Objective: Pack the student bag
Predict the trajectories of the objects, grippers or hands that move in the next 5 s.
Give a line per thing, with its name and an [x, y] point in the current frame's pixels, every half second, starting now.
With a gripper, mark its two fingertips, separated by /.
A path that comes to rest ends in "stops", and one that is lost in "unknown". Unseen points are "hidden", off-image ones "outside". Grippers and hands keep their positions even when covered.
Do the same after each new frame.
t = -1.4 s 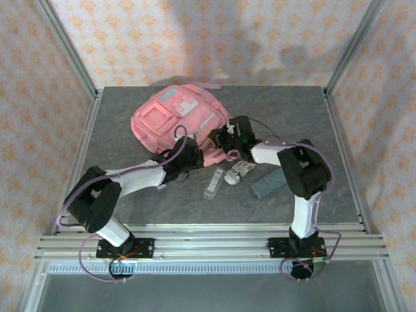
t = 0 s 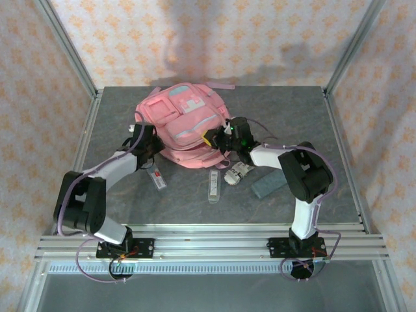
blue-grey glasses case: [272, 183] [272, 183] [272, 183] [272, 183] [272, 183] [272, 183] [265, 175] [262, 172] stops
robot's left gripper: [154, 143]/[157, 142] [140, 149]/[152, 143] [158, 161]/[171, 156] [189, 169]/[203, 167] [212, 173]/[227, 175] [212, 173]/[227, 175] [209, 168]/[225, 169] [202, 134]/[220, 138] [196, 131]/[211, 138] [195, 132]/[211, 140] [201, 136]/[201, 136]
robot's right gripper: [204, 136]/[204, 136] [208, 129]/[210, 132] [224, 128]/[231, 133] [242, 137]/[260, 148] [259, 168]/[279, 181] [256, 179]/[274, 192] [265, 179]/[270, 183] [266, 176]/[271, 179] stops

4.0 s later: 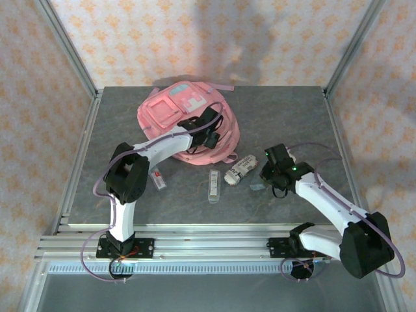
blue-grey glasses case: [261, 171] [260, 171] [259, 171] [254, 169] [250, 170] [250, 172] [250, 172] [250, 172] [250, 172] [237, 155] [216, 135]
white printed pencil pouch: [240, 170] [240, 170] [240, 170] [234, 169] [227, 169] stops
robot's left gripper: [196, 131]/[211, 138] [195, 132]/[211, 140] [201, 136]/[201, 136] [198, 119]/[198, 119] [191, 106]/[191, 106] [185, 101]/[185, 101] stops
robot's right gripper: [266, 173]/[271, 177] [265, 174]/[270, 178] [264, 174]/[269, 177] [260, 171]/[264, 173] [226, 143]/[230, 144] [197, 139]/[201, 139] [200, 143]/[213, 141] [234, 165]/[254, 168] [240, 182]/[259, 185] [245, 171]/[258, 174] [214, 150]/[227, 148]

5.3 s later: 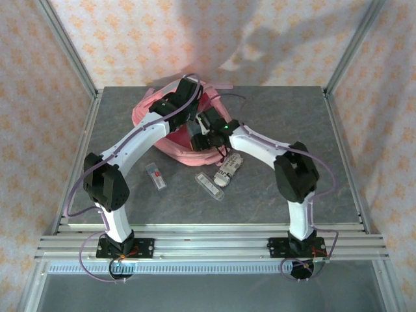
blue-grey glasses case: [193, 129] [185, 122] [187, 125] [184, 123] hidden hidden hidden hidden hidden hidden hidden
white printed pencil pouch: [228, 170] [228, 170] [228, 170] [228, 170] [228, 170] [228, 170] [228, 170] [228, 170] [230, 167] [234, 165] [240, 162]
robot's right gripper: [196, 145]/[208, 141] [186, 139]/[200, 133] [195, 138]/[209, 135] [199, 145]/[201, 145] [192, 124]/[195, 125] [181, 119]/[186, 122] [212, 129]/[230, 134] [222, 169]/[242, 175] [217, 172]/[236, 178] [232, 172]/[251, 179] [233, 170]/[252, 174]

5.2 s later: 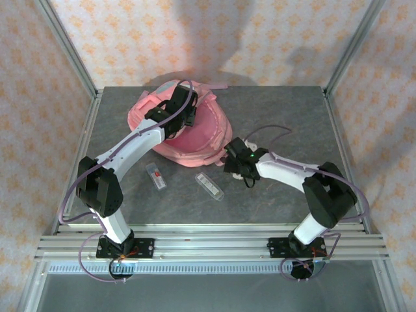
pink backpack: [180, 124] [180, 124] [180, 124] [180, 124] [175, 124] [173, 123] stops
white printed pencil pouch: [244, 161] [243, 161] [243, 153] [210, 141] [183, 130] [179, 127] [181, 129] [182, 131] hidden hidden hidden
robot's left gripper: [182, 109]/[182, 109] [182, 109]/[182, 109] [182, 109]/[182, 109] [180, 106]/[180, 106] [168, 100]/[168, 100] [173, 103]/[173, 103] [174, 103]/[174, 103] [175, 105]/[175, 105] stops
robot's right gripper: [231, 167]/[251, 171] [232, 171]/[248, 173] [236, 165]/[247, 167] [206, 150]/[217, 148] [177, 143]/[186, 139] [185, 148]/[199, 143] [190, 146]/[200, 146] [188, 145]/[195, 147] [180, 128]/[185, 131] [174, 119]/[176, 122] [166, 123]/[168, 126]

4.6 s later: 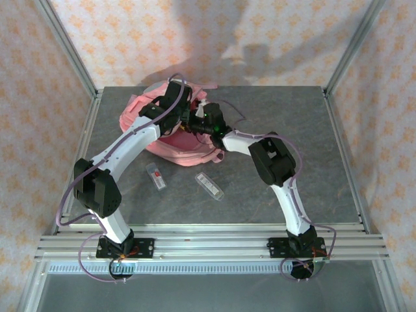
pink backpack: [172, 123] [172, 123] [172, 123] [172, 123] [176, 123] [180, 123] [184, 123] [190, 122] [194, 121] stops
robot's left gripper: [176, 105]/[176, 105] [177, 106]/[177, 106] [176, 107]/[176, 107] [177, 108]/[177, 108] [178, 110]/[178, 110] [182, 116]/[182, 116] [217, 110]/[218, 110] [187, 123]/[204, 121] [163, 150]/[178, 141] [176, 138]/[176, 138] [177, 136]/[177, 136]
robot's right gripper: [173, 118]/[175, 121] [169, 127]/[172, 131] [185, 116]/[188, 120] [180, 110]/[181, 110] [171, 100]/[172, 102] [186, 122]/[190, 126] [224, 147]/[230, 150] [205, 155]/[213, 156] [202, 154]/[210, 156] [198, 156]/[207, 157] [192, 143]/[202, 145]

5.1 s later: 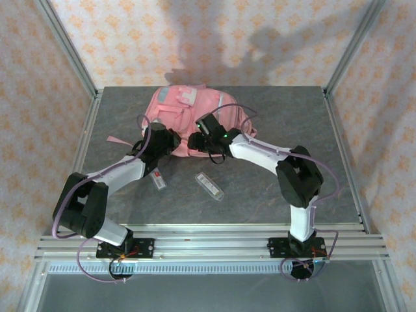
robot's left gripper: [178, 136]/[178, 136] [180, 138]/[180, 138] [182, 138]/[182, 138] [182, 139]/[182, 139] [183, 139]/[183, 139] [183, 140]/[183, 140] [184, 140]/[184, 140] stops
robot's right gripper: [192, 143]/[203, 145] [193, 143]/[202, 145] [198, 141]/[207, 143] [201, 134]/[211, 137] [197, 139]/[202, 140] [201, 140]/[201, 140] [194, 137]/[199, 138] [200, 137]/[206, 137] [205, 139]/[208, 140] [203, 150]/[207, 150] [207, 139]/[214, 141]

